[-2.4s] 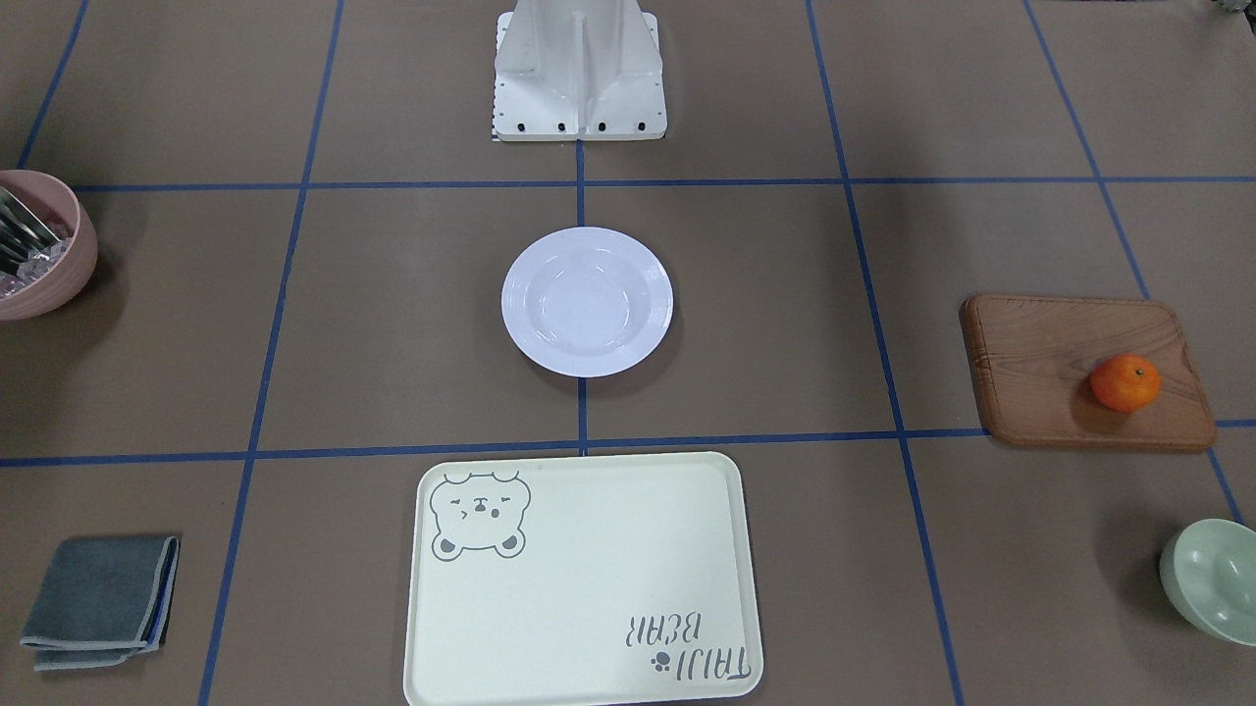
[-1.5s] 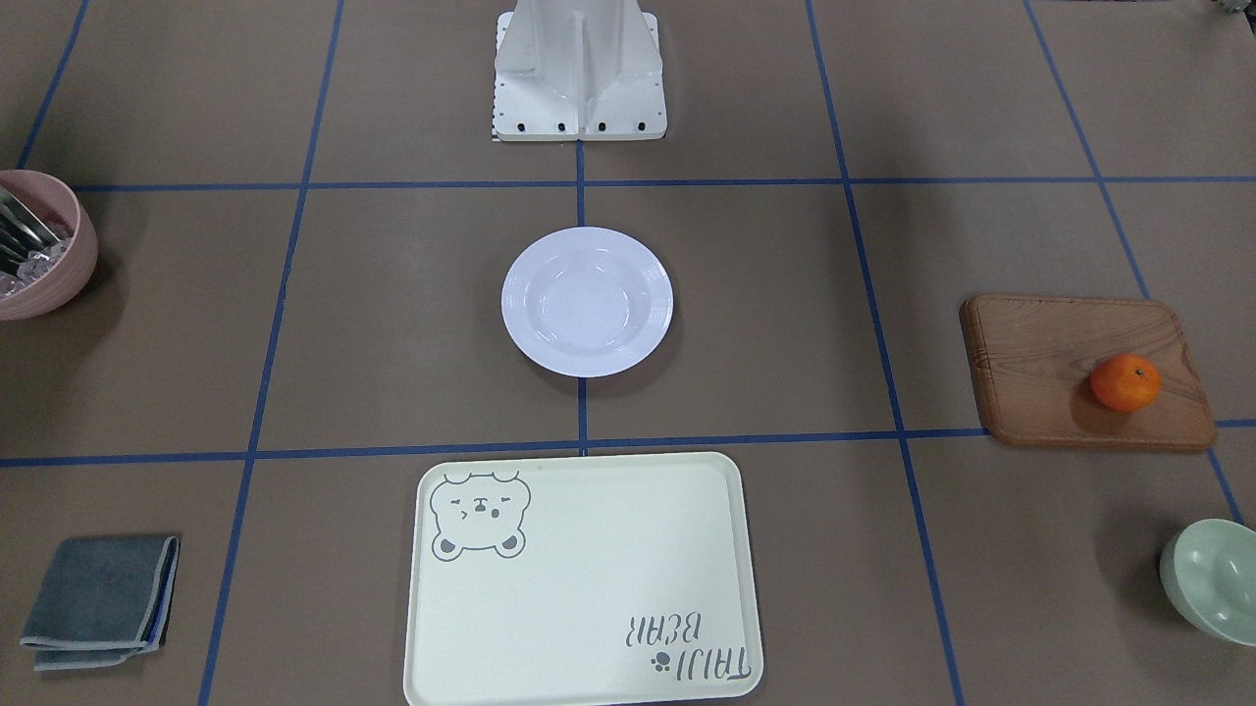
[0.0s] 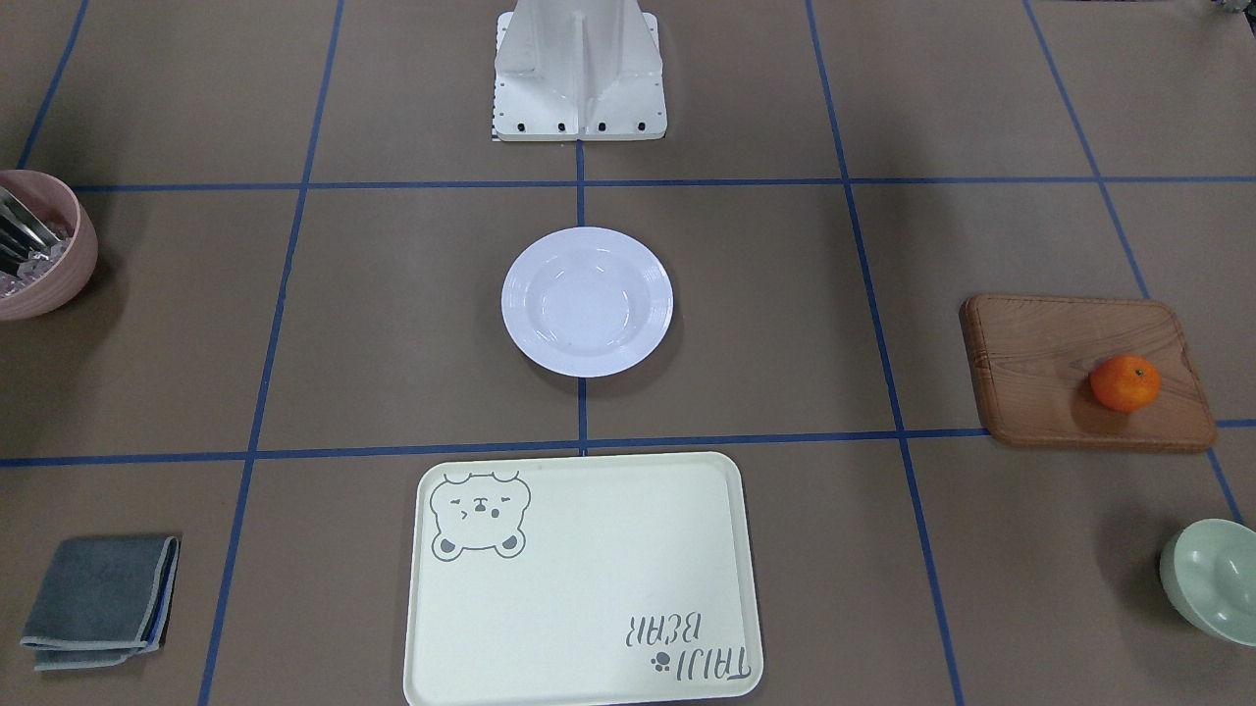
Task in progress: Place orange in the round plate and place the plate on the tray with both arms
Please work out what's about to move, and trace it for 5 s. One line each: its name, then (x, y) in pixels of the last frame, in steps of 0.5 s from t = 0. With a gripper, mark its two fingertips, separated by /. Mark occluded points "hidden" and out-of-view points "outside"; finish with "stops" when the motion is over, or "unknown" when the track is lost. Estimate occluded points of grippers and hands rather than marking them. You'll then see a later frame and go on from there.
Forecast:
orange: (1124, 382) (1124, 382) (1124, 382) (1124, 382) (1124, 382) (1122, 382) (1118, 382) (1066, 374) (967, 358) (864, 341) (756, 322)
robot's left gripper: outside outside/(1196, 277) (1224, 348)/(1151, 336) (1181, 370)/(1112, 360) (1173, 379)/(1105, 369) (1159, 382)/(1092, 372) (1144, 384)/(1080, 374) (1128, 391)/(1076, 383) (1040, 377)/(986, 377) (824, 318)/(772, 324) (680, 284)/(628, 292)

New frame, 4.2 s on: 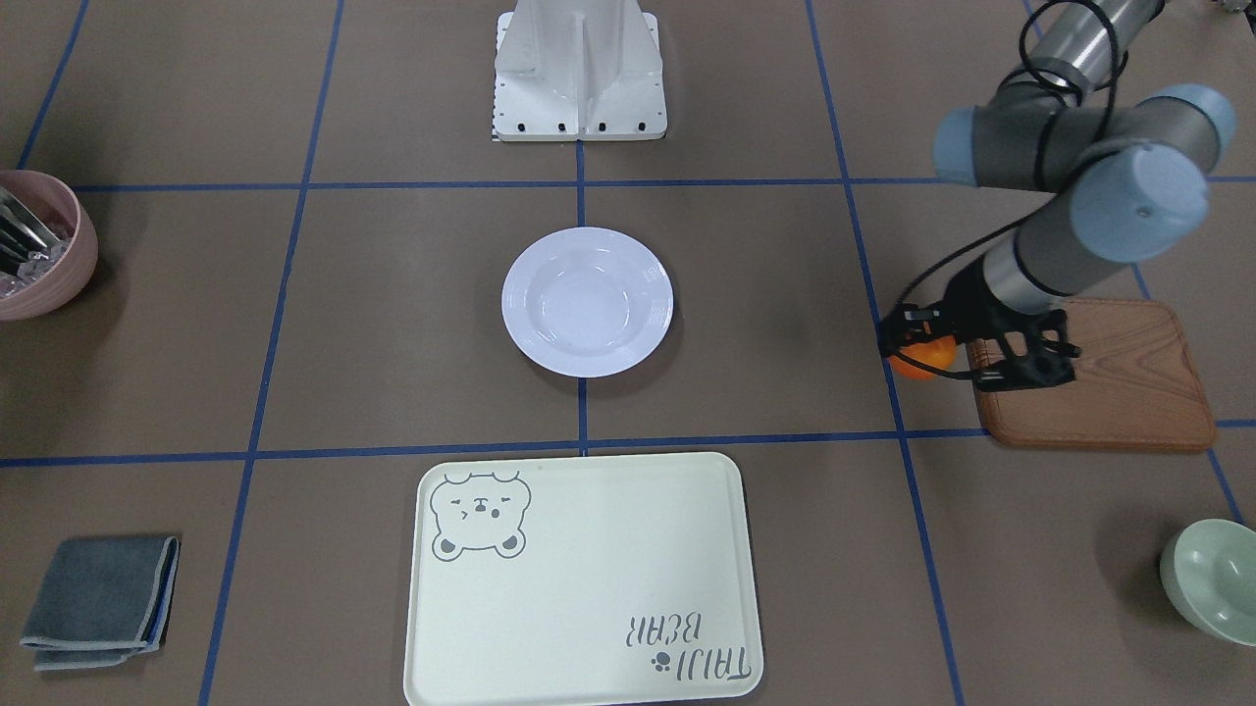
orange: (922, 351) (815, 332) (707, 313) (600, 294) (589, 294) stops
robot's left gripper: (940, 347)/(888, 350) (747, 297)/(696, 304) (643, 285)/(591, 292) (625, 284)/(574, 292) (619, 287)/(569, 293) (613, 289)/(563, 295) (620, 289)/(555, 296) (691, 292)/(622, 297) (778, 278)/(707, 280) (795, 279)/(723, 281) (805, 279)/(734, 282)
robot's right gripper: outside outside (37, 274)/outside (202, 272)/(131, 296) (332, 279)/(267, 301) (399, 279)/(335, 299) (444, 287)/(381, 306) (478, 309)/(423, 323) (509, 305)/(463, 320) (524, 296)/(485, 318) (542, 281)/(507, 305)

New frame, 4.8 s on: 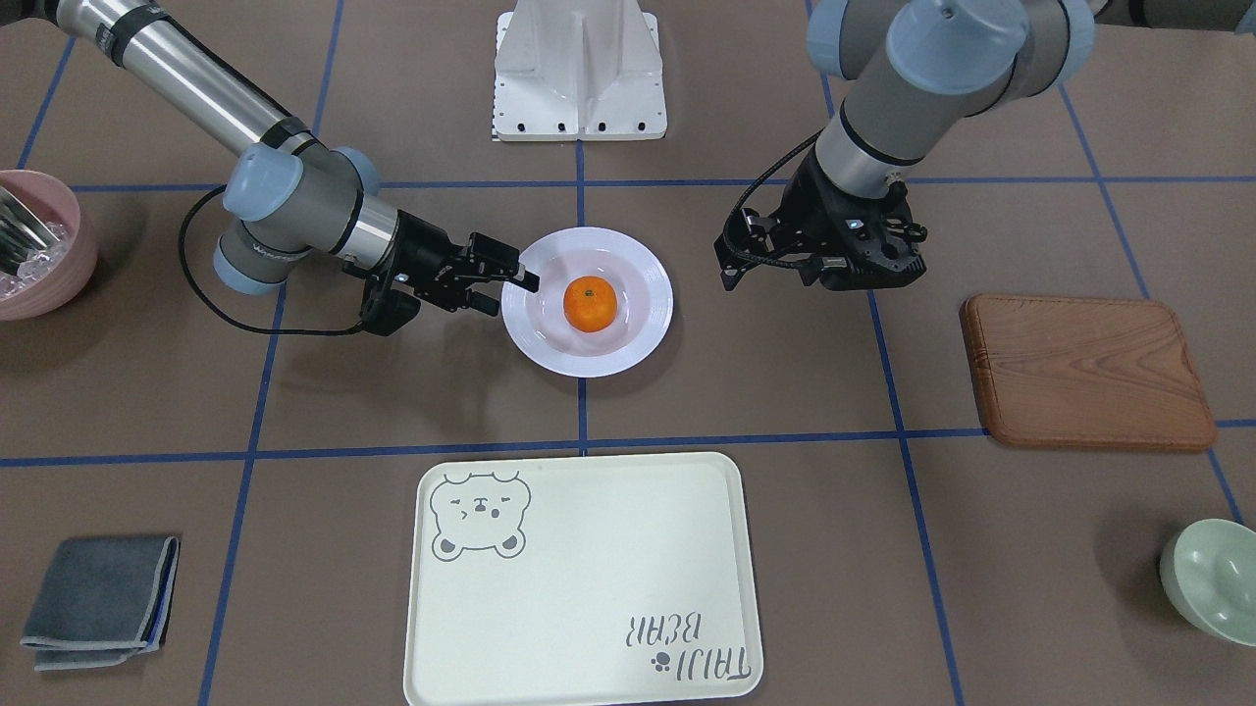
orange: (589, 302) (589, 302) (589, 302) (595, 302) (608, 303) (628, 319) (637, 361) (625, 449) (612, 536) (598, 574) (596, 580)
white round plate: (587, 300) (587, 300) (587, 300) (592, 299) (603, 299) (609, 310) (610, 347) (604, 427) (598, 508) (588, 547) (587, 553)
robot's left gripper: (801, 280)/(729, 283) (811, 277)/(739, 281) (815, 268)/(743, 271) (818, 266)/(745, 270) (825, 267)/(752, 272) (828, 260)/(755, 266) (838, 262)/(765, 268) (855, 260)/(781, 269) stops
robot's right gripper: (539, 285)/(502, 309) (542, 281)/(509, 303) (545, 282)/(515, 300) (545, 289)/(534, 295) (548, 284)/(544, 286) (556, 279)/(554, 280) (556, 304)/(554, 304) (556, 381)/(556, 381) (568, 450)/(568, 449) (561, 481)/(560, 480) (565, 485)/(560, 478)

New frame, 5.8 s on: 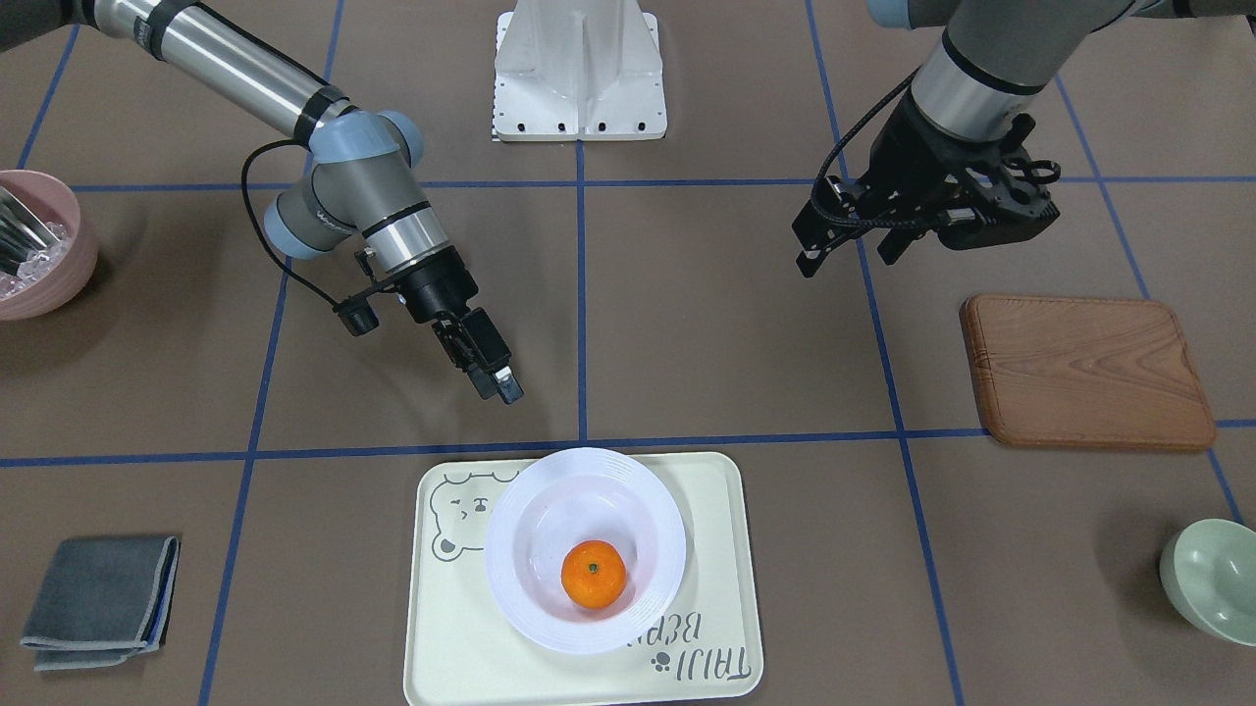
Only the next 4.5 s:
robot's left gripper: (880, 260)/(805, 270) (956, 278)/(878, 283) (1109, 288)/(1021, 282) (1251, 290)/(1155, 277) outside/(1242, 265) outside outside stops
robot's right gripper: (514, 401)/(492, 398) (399, 384)/(357, 395) (140, 406)/(88, 432) outside outside outside outside outside outside outside

